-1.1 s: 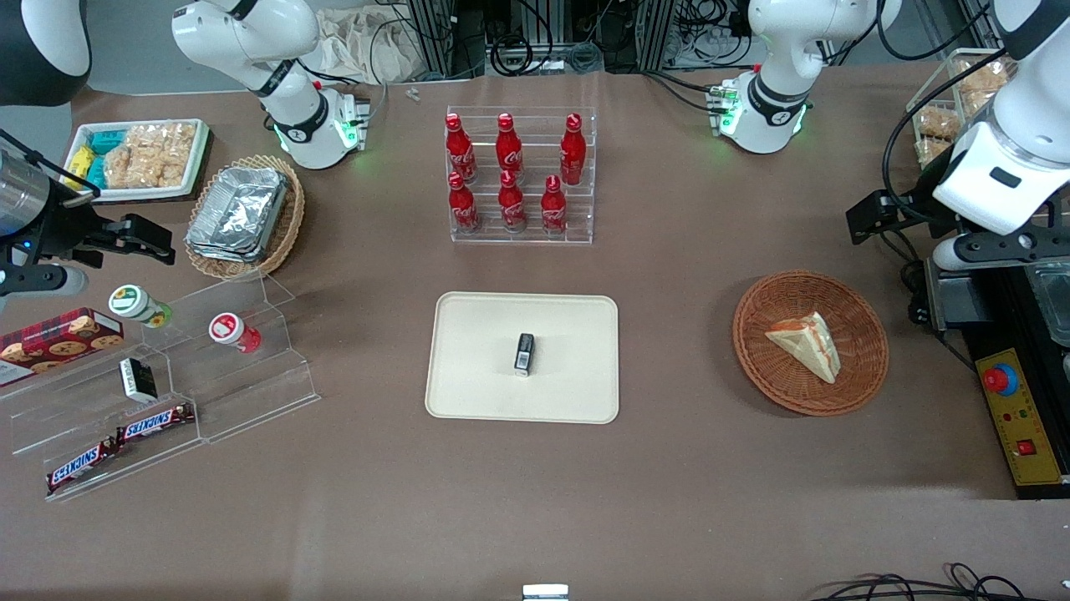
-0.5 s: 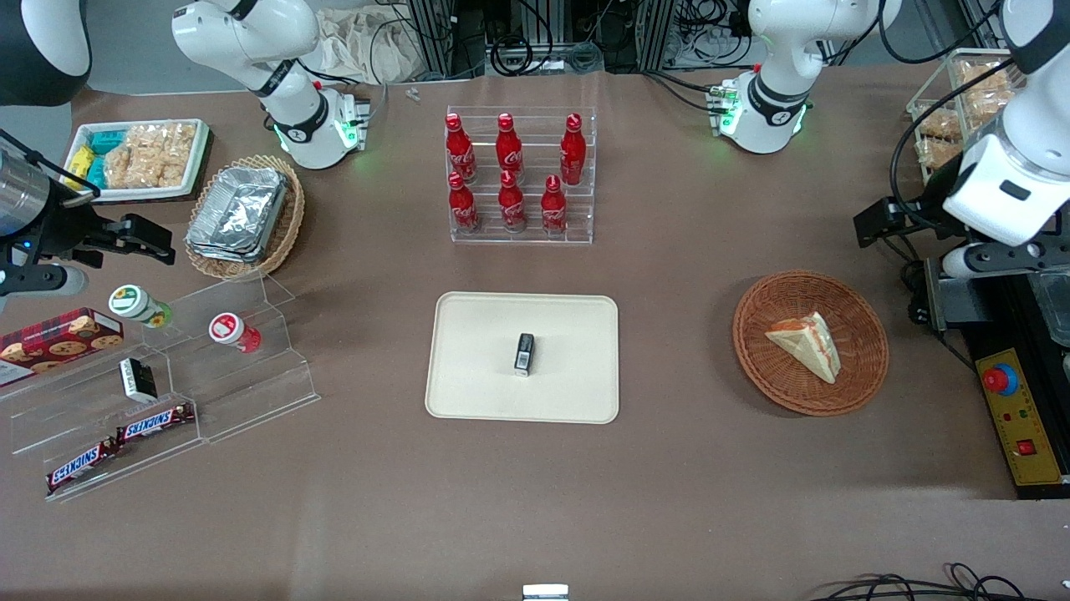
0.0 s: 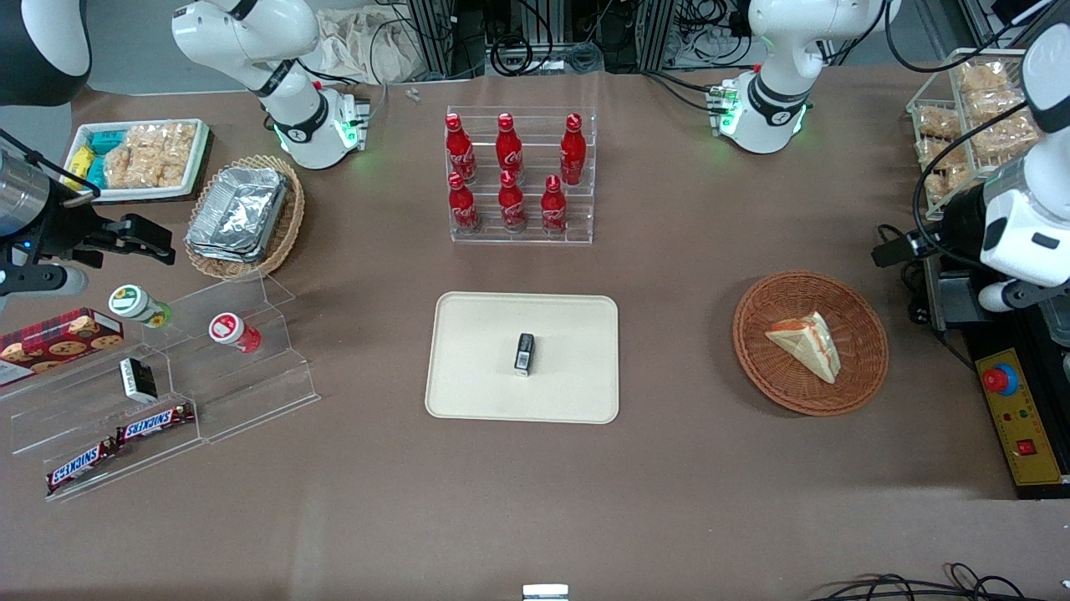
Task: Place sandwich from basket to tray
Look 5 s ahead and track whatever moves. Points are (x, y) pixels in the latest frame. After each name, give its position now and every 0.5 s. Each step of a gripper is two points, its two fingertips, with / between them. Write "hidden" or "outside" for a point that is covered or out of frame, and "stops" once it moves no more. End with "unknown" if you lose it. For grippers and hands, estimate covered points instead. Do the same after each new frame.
triangular sandwich: (808, 344) (808, 344) (808, 344) (808, 344) (808, 344) (818, 341) (808, 328) (718, 325) (637, 349) (605, 357) (599, 359)
gripper: (880, 272)/(937, 250) (849, 311)/(890, 279) (825, 334)/(855, 300) (811, 349)/(838, 316) (801, 353)/(826, 323) (822, 348)/(830, 338) (818, 323)/(825, 318) (709, 316)/(717, 312) (625, 338)/(634, 336) (593, 348)/(603, 348) (586, 353)/(610, 354)

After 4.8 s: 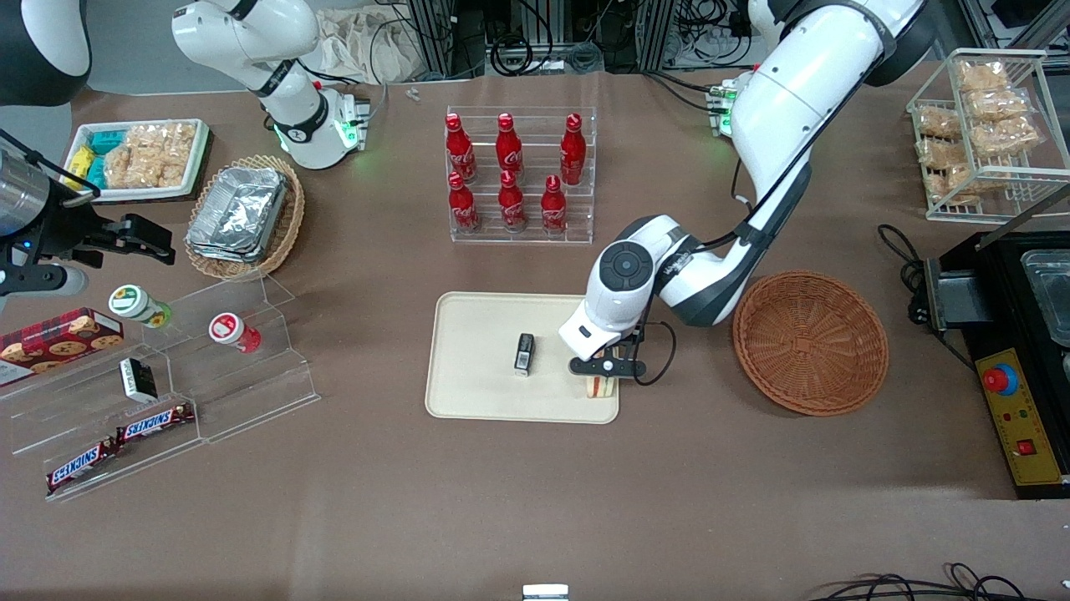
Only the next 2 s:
gripper: (591, 350)/(607, 351) (574, 362)/(618, 363) (631, 350)/(686, 343) (739, 311)/(801, 304) (843, 269)/(910, 261)

